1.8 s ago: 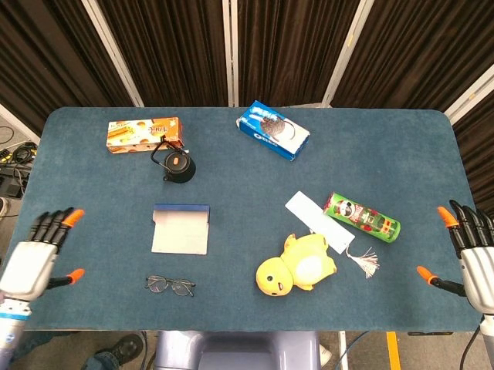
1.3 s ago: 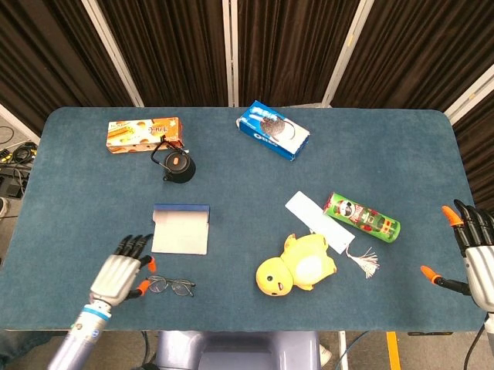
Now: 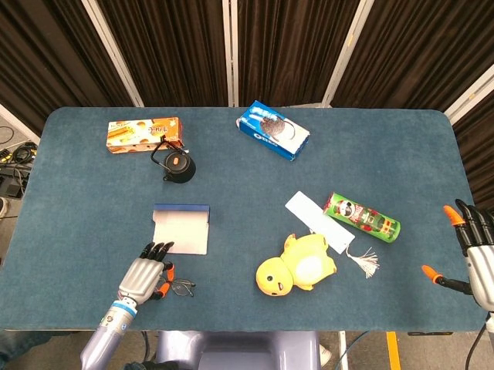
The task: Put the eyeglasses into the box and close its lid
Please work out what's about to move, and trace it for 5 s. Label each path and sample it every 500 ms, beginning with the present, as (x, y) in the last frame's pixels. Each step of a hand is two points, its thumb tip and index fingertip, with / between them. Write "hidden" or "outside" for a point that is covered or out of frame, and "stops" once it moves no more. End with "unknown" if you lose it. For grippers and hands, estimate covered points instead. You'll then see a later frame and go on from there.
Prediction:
thin-framed eyeglasses: (170, 286) (168, 284) (176, 257) (186, 231) (185, 224) (184, 224) (184, 224) (185, 220) (185, 216) stops
left robot hand: (168, 284)/(171, 280) (166, 282)/(168, 279) (175, 257)/(176, 254) (185, 231)/(186, 228) (184, 222)/(187, 213) (183, 228)/(191, 193) (186, 229)/(195, 180) (188, 220)/(195, 172) (188, 215)/(194, 170) (197, 223)/(206, 178) (204, 225)/(214, 180)
right robot hand: (424, 267)/(445, 207) (424, 267)/(445, 207) (424, 265)/(447, 205) (429, 261)/(452, 202) (432, 259)/(456, 201) (433, 259)/(458, 201) (434, 258)/(460, 200) (435, 257)/(460, 200) (435, 257)/(460, 200) (437, 257)/(463, 199) (438, 257)/(464, 199)

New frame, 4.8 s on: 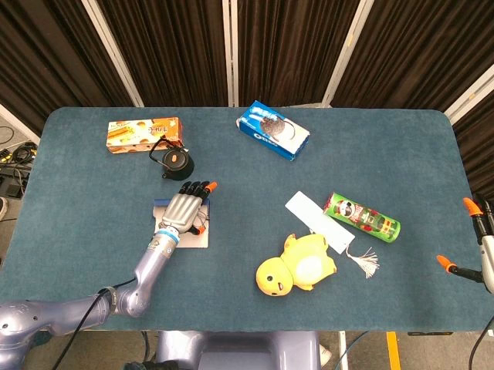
thin-framed eyeglasses: (184, 216) (183, 211) (181, 210) (181, 210) (181, 210) (181, 210) (181, 210) (181, 208) (181, 204) stops
blue glasses case: (181, 224) (182, 221) (182, 221) (182, 221) (182, 221) (182, 221) (182, 221) (182, 219) (181, 214) (181, 208) (182, 207)
left robot hand: (204, 228)/(215, 183) (205, 220)/(212, 175) (194, 214)/(202, 168) (196, 224)/(206, 178) (184, 243)/(197, 196) (179, 250)/(191, 204) (184, 247)/(196, 202) (184, 245)/(194, 202) (180, 238)/(191, 201) (178, 229)/(188, 202) (178, 223)/(183, 218)

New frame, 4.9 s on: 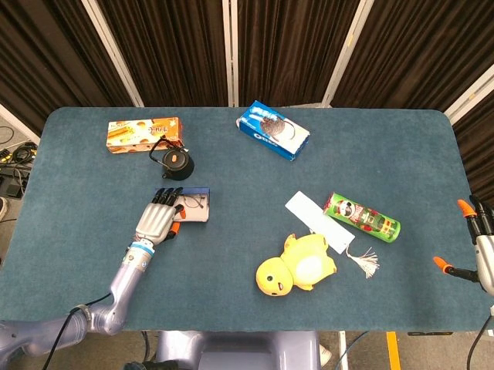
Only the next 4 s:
thin-framed eyeglasses: (181, 200) (182, 212) (179, 231) hidden hidden hidden hidden hidden hidden
blue glasses case: (181, 205) (184, 216) (182, 231) (182, 241) stops
left robot hand: (178, 222)/(184, 217) (178, 227)/(181, 223) (170, 238)/(174, 234) (171, 240)/(175, 236) (176, 237)/(181, 233) (179, 241)/(189, 211) (173, 252)/(193, 206) (176, 251)/(190, 224) (176, 250)/(188, 230)

